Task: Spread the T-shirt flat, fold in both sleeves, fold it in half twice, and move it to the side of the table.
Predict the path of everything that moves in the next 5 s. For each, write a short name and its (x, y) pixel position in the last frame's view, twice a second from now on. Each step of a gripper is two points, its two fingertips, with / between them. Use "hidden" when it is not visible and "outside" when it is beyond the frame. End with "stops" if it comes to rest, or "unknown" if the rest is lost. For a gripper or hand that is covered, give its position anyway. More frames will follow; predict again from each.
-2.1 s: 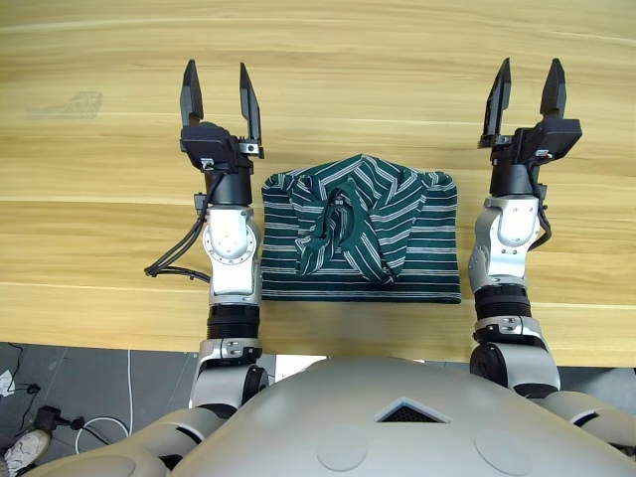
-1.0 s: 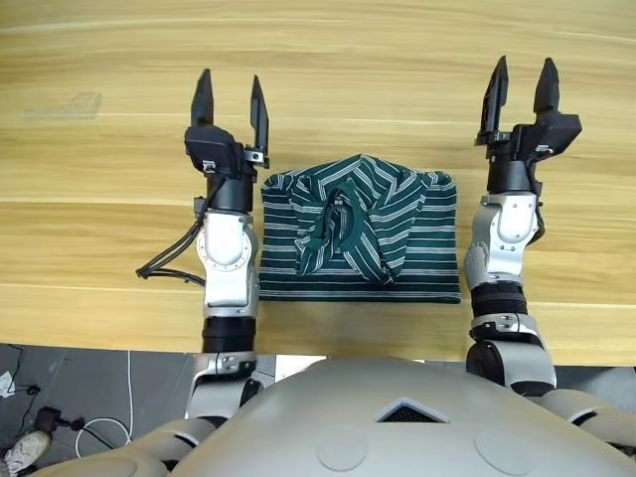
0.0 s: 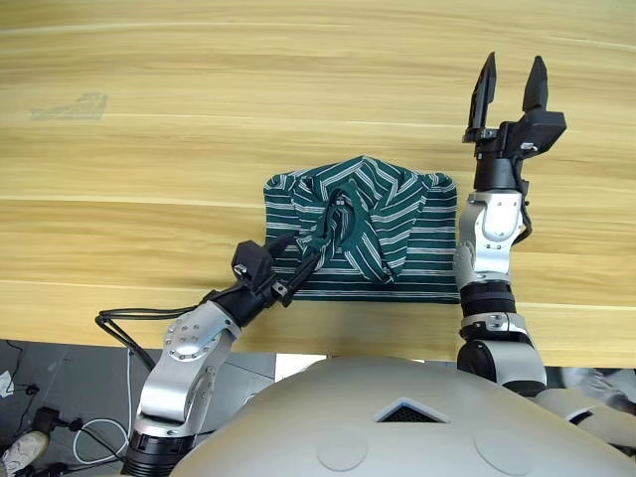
green striped T-shirt: (360, 234) (360, 234) (360, 234) (360, 232) (359, 228) (359, 225) (358, 220) (358, 215) (357, 206) (356, 169) (361, 60)
left gripper: (297, 234)/(320, 252) (305, 235)/(324, 252) (312, 240)/(321, 249) (320, 216)/(325, 220) (333, 173)/(337, 178) (345, 131)/(349, 137) (357, 105)/(361, 111) (358, 87)/(362, 94) (328, 76)/(332, 83) (284, 67)/(289, 74) outside
right gripper: (493, 52)/(539, 56) (492, 50)/(538, 54) (490, 50)/(536, 54) (458, 92)/(501, 88) (408, 161)/(444, 145) (357, 230)/(387, 202) (344, 245)/(369, 218) (345, 240)/(362, 223) (374, 199)/(380, 194) (419, 133)/(425, 127) outside

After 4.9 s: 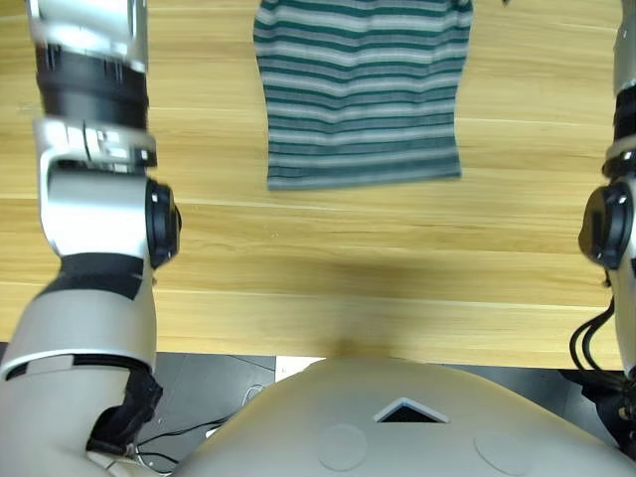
green striped T-shirt: (363, 70) (353, 20) (345, 80) (336, 141) (331, 190) (339, 196) (347, 201) (353, 206) (358, 209) (363, 211) (364, 212)
left gripper: outside outside outside outside (271, 278)/(265, 253) (277, 241)/(277, 242) (283, 204)/(290, 231) (283, 186)/(295, 224) (280, 180)/(294, 219) (279, 179)/(292, 219) (276, 181)/(288, 222)
right gripper: outside outside outside outside (394, 297)/(391, 272) (414, 277)/(411, 249) (434, 257)/(431, 226) (444, 249)/(442, 218) (448, 249)/(447, 219) (458, 239)/(464, 208) (463, 166)/(481, 126)

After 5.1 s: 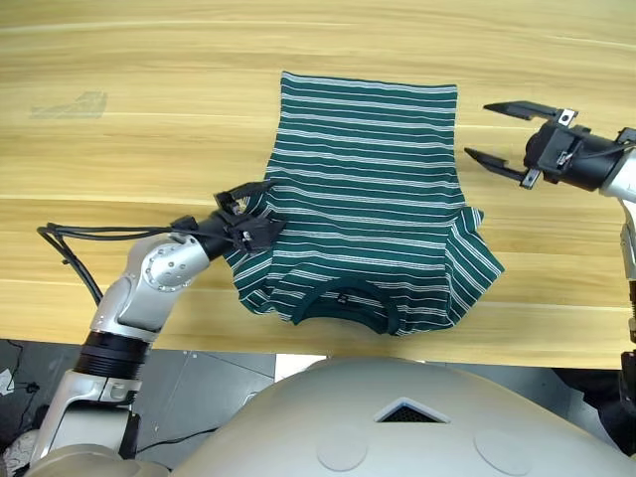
left gripper: (275, 182)/(287, 223) (287, 196)/(299, 233) (268, 199)/(286, 236) (215, 199)/(228, 206) (209, 242)/(209, 228) (227, 257)/(232, 245) (226, 259)/(230, 255) (217, 258)/(219, 256) (246, 252)/(248, 251) (274, 246)/(278, 246) (293, 247)/(297, 248)
right gripper: (464, 149)/(484, 106) (491, 60)/(529, 10) (495, 70)/(532, 24) (551, 38)/(596, 13) (582, 14)/(634, 0) (578, 14)/(634, 0) (570, 28)/(624, 0) (565, 36)/(615, 0) (562, 43)/(612, 7) (559, 50)/(609, 14) (557, 55)/(606, 20)

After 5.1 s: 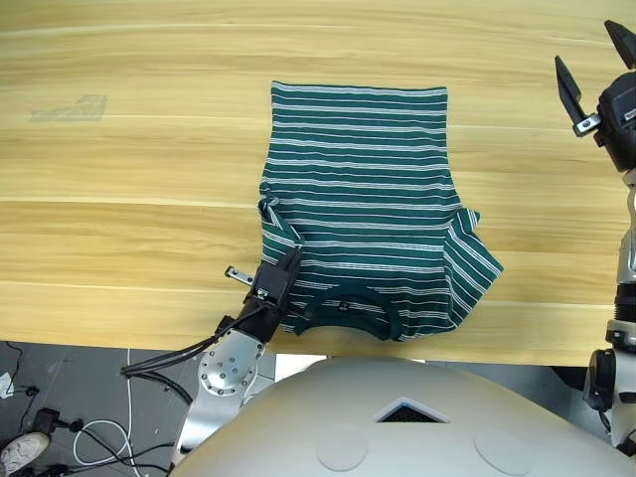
green striped T-shirt: (368, 214) (368, 214) (383, 215) (383, 216) (384, 217) (384, 217) (379, 218) (369, 221) (361, 206) (357, 197) (357, 196)
left gripper: (296, 247)/(300, 248) (308, 264)/(312, 266) (351, 256)/(354, 261) (341, 256)/(352, 276) (285, 172)/(309, 204) (245, 77)/(270, 110) (303, 116)/(310, 151) (283, 110)/(292, 145) (272, 105)/(283, 142) (265, 70)/(279, 106) (219, 120)/(250, 139)
right gripper: (556, 56)/(605, 21) (552, 60)/(598, 25) (546, 77)/(589, 47) (551, 90)/(593, 63) (513, 123)/(548, 93) (444, 190)/(460, 156) (416, 236)/(419, 202) (419, 258)/(420, 225) (434, 200)/(443, 166) (431, 184)/(445, 151) (432, 185)/(446, 152)

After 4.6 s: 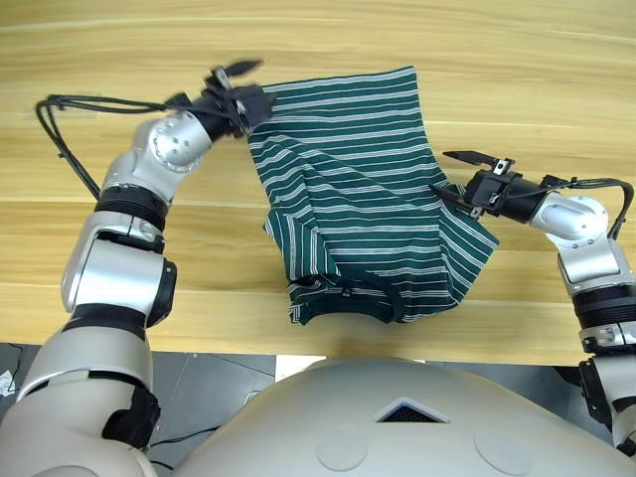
green striped T-shirt: (357, 196) (357, 196) (357, 197) (358, 198) (358, 198) (358, 198) (358, 198) (354, 199) (347, 202) stops
left gripper: (263, 62)/(278, 97) (208, 135)/(242, 149) (244, 199)/(270, 220) (276, 251)/(293, 278) (289, 257)/(299, 282) (296, 262)/(301, 281) (292, 261)/(294, 270) (263, 242)/(265, 247) (232, 232)/(234, 236) (217, 225)/(217, 236) (156, 188)/(164, 214)
right gripper: (429, 186)/(443, 153) (432, 185)/(447, 152) (448, 180)/(467, 147) (460, 176)/(483, 142) (459, 176)/(482, 142) (458, 177)/(481, 143) (457, 180)/(479, 147) (455, 182)/(478, 149) (454, 182)/(477, 150) (454, 185)/(476, 153) (404, 247)/(410, 217)

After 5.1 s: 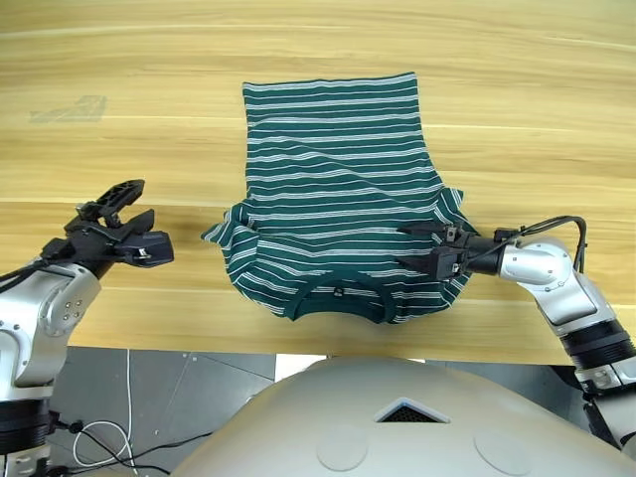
green striped T-shirt: (346, 203) (367, 219) (367, 218) (352, 192) (344, 177) stops
left gripper: (144, 181)/(154, 210) (187, 183)/(194, 211) (270, 62)/(284, 110) (299, 98)/(296, 131) (287, 140)/(280, 157) (212, 188)/(224, 188) (182, 218)/(197, 207) (204, 207)/(205, 192) (203, 201)/(201, 186) (203, 199)/(201, 188) (209, 195)/(208, 189)
right gripper: (395, 259)/(396, 230) (427, 269)/(427, 240) (410, 230)/(415, 190) (423, 172)/(439, 127) (434, 145)/(457, 99) (442, 164)/(466, 124) (449, 176)/(474, 140) (450, 172)/(477, 136) (446, 166)/(473, 129) stops

